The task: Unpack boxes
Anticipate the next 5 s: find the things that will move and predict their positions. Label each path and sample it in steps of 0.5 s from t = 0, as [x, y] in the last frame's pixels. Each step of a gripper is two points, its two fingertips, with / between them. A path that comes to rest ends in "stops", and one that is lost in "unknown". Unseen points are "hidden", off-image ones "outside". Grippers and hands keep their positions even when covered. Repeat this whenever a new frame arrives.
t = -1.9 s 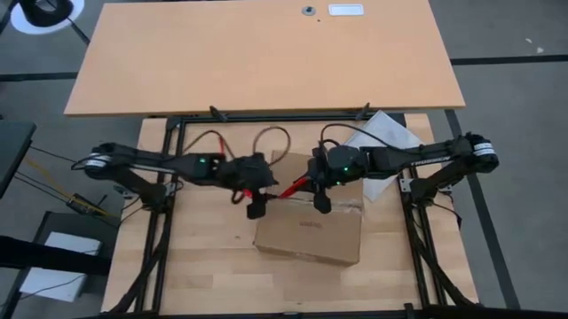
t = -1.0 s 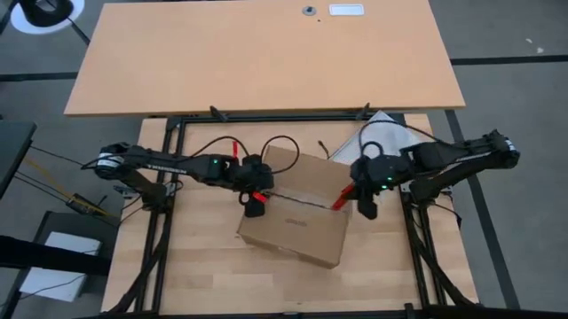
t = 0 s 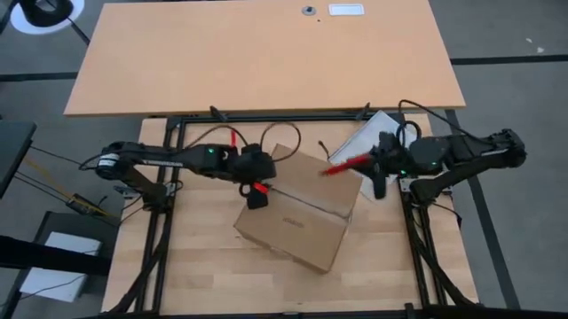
cardboard box: [298, 208] [298, 208] [298, 208] [300, 209] [304, 211] [308, 213] [306, 212] [295, 207] [283, 207] [271, 206] [271, 197]
red utility knife: [346, 165] [357, 139] hidden [319, 158] hidden hidden hidden hidden [317, 164] [317, 164] hidden
robot's left gripper: [270, 173]/[271, 185] [267, 167]/[271, 179] [248, 172]/[254, 182] [265, 166]/[266, 179] [293, 135]/[299, 148] [286, 158]/[289, 170] [275, 179]/[278, 192] [274, 181]/[277, 193] [271, 174]/[274, 187] [264, 170]/[266, 183] [263, 170]/[266, 183]
robot's right gripper: [345, 163]/[346, 160] [350, 138]/[352, 134] [348, 145]/[354, 135] [362, 173]/[366, 161] [348, 173]/[351, 161] [377, 191]/[374, 180] [369, 216]/[366, 205] [352, 201]/[352, 192] [338, 194]/[339, 186] [334, 169]/[335, 168] [339, 153]/[339, 153]

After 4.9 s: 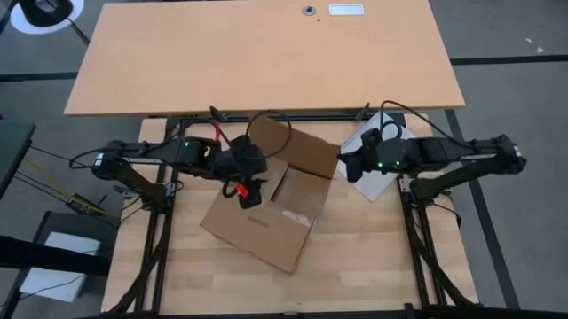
cardboard box: [271, 198] [274, 191] [275, 194] [265, 206] [253, 213] [254, 210] [254, 210] [254, 210] [261, 197] [265, 192] [267, 189]
robot's left gripper: [265, 167]/[267, 181] [264, 181]/[266, 193] [265, 187]/[268, 199] [269, 186]/[273, 197] [271, 180]/[275, 192] [259, 196]/[265, 209] [226, 260]/[232, 273] [209, 282]/[215, 296] [230, 255]/[236, 267] [236, 257]/[239, 271] [221, 249]/[222, 263]
robot's right gripper: [338, 156]/[338, 156] [342, 145]/[343, 145] [340, 144]/[346, 142] [328, 173]/[334, 171] [330, 160]/[334, 158] [332, 155]/[332, 148] [312, 226]/[309, 212] [268, 235]/[271, 223] [262, 250]/[265, 241] [263, 257]/[264, 246] [265, 263]/[263, 250]

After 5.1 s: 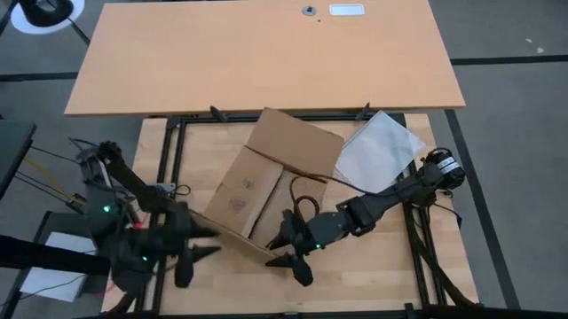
cardboard box: [267, 189] [269, 190] [258, 187] [240, 189] [239, 185] [238, 183] [239, 183] [240, 183] [255, 185] [280, 188] [276, 182]
robot's left gripper: [220, 235]/[222, 248] [238, 221]/[242, 232] [233, 259]/[235, 273] [237, 272]/[239, 285] [238, 265]/[241, 278] [243, 260]/[246, 272] [247, 249]/[252, 262] [241, 198]/[249, 209] [219, 190]/[225, 197] [221, 200]/[227, 207] [226, 204]/[229, 213]
robot's right gripper: [266, 266]/[264, 252] [269, 274]/[266, 259] [271, 274]/[268, 259] [266, 270]/[262, 254] [268, 223]/[269, 209] [281, 215]/[283, 204] [281, 219]/[282, 208] [279, 192]/[280, 181] [283, 192]/[284, 182] [312, 193]/[314, 184] [280, 188]/[289, 181]

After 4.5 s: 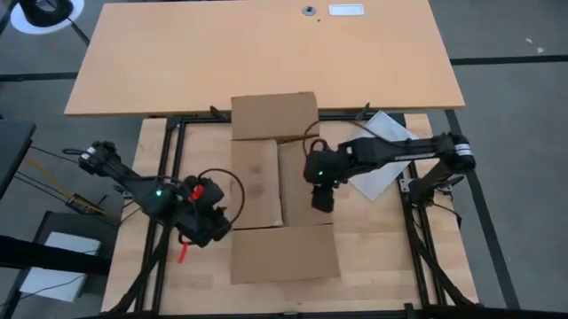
cardboard box: [280, 188] [276, 182] [272, 177] [269, 173] [269, 173] [269, 173] [269, 173] [269, 173] [267, 174] [260, 177] [251, 184]
robot's left gripper: [221, 200]/[227, 207] [226, 204]/[229, 213] [239, 214]/[241, 223] [248, 217]/[249, 227] [239, 203]/[240, 213] [225, 187]/[228, 196] [231, 199]/[234, 205] [233, 204]/[237, 211] [233, 211]/[237, 218] [210, 201]/[213, 209] [220, 174]/[225, 183]
robot's right gripper: [312, 193]/[314, 184] [280, 188]/[289, 181] [264, 192]/[273, 186] [243, 182]/[246, 176] [245, 175]/[248, 169] [262, 149]/[267, 140] [271, 147]/[279, 137] [264, 174]/[269, 166] [253, 191]/[254, 185] [239, 206]/[238, 199] [232, 217]/[230, 207]

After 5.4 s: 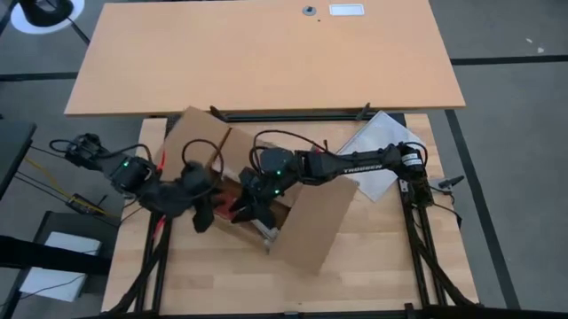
cardboard box: [254, 191] [256, 197] [257, 194] [260, 192] [260, 191] [260, 191] [262, 190] [266, 187] [263, 187] [246, 206] [239, 215]
robot's left gripper: [224, 194]/[227, 203] [213, 215]/[215, 225] [201, 220]/[203, 229] [201, 215]/[203, 223] [195, 213]/[198, 222] [185, 208]/[188, 217] [213, 187]/[218, 196] [247, 187]/[252, 194] [236, 192]/[240, 200] [218, 190]/[221, 198] [238, 201]/[243, 209]
robot's right gripper: [232, 218]/[230, 209] [235, 187]/[236, 179] [271, 166]/[273, 156] [274, 168]/[277, 159] [272, 162]/[279, 147] [291, 152]/[298, 139] [296, 155]/[302, 143] [305, 144]/[310, 132] [310, 148]/[315, 137] [305, 181]/[310, 170] [300, 179]/[303, 166]

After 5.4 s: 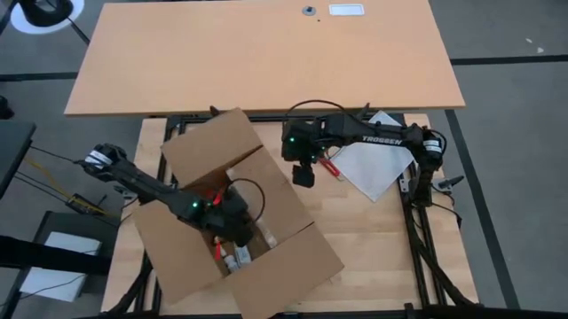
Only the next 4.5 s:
cardboard box: [239, 215] [240, 214] [241, 214] [244, 213] [245, 213] [244, 215] [244, 216] [246, 215] [251, 212] [257, 208]
robot's left gripper: [247, 213]/[252, 220] [265, 206]/[269, 214] [278, 168]/[282, 178] [289, 164]/[293, 173] [286, 153]/[291, 163] [252, 195]/[257, 203] [209, 217]/[218, 221] [197, 232]/[211, 235] [197, 237]/[212, 238] [207, 220]/[212, 220]
robot's right gripper: [294, 174]/[295, 161] [286, 180]/[286, 168] [293, 160]/[292, 146] [299, 160]/[300, 145] [317, 154]/[320, 141] [320, 175]/[323, 164] [321, 181]/[325, 170] [319, 180]/[323, 170] [316, 182]/[320, 172] [313, 183]/[317, 173]

